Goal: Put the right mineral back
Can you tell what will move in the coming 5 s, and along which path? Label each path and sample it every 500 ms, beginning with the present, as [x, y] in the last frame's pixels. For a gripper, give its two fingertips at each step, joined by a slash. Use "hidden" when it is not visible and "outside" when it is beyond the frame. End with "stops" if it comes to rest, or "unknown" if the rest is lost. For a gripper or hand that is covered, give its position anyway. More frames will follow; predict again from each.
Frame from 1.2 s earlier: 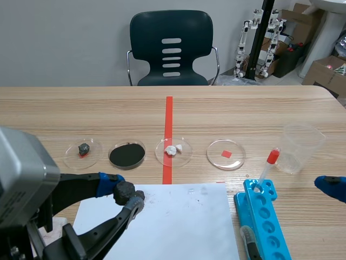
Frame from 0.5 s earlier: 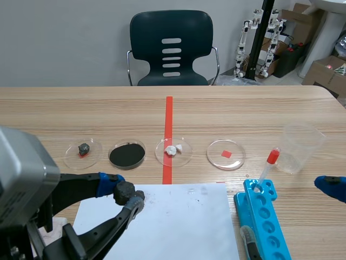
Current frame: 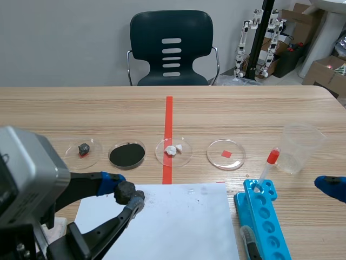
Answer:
dark gray mineral rock: [125, 193] [174, 222] [162, 190] hidden hidden hidden [194, 193] stops
robot's left gripper: [125, 187]/[135, 199] [174, 218]/[183, 234] [157, 186]/[165, 191] [178, 188]/[186, 192] [189, 195]/[197, 198] [189, 193]/[197, 195] [186, 189]/[207, 197] [166, 176]/[204, 191] [168, 175]/[207, 190] stops

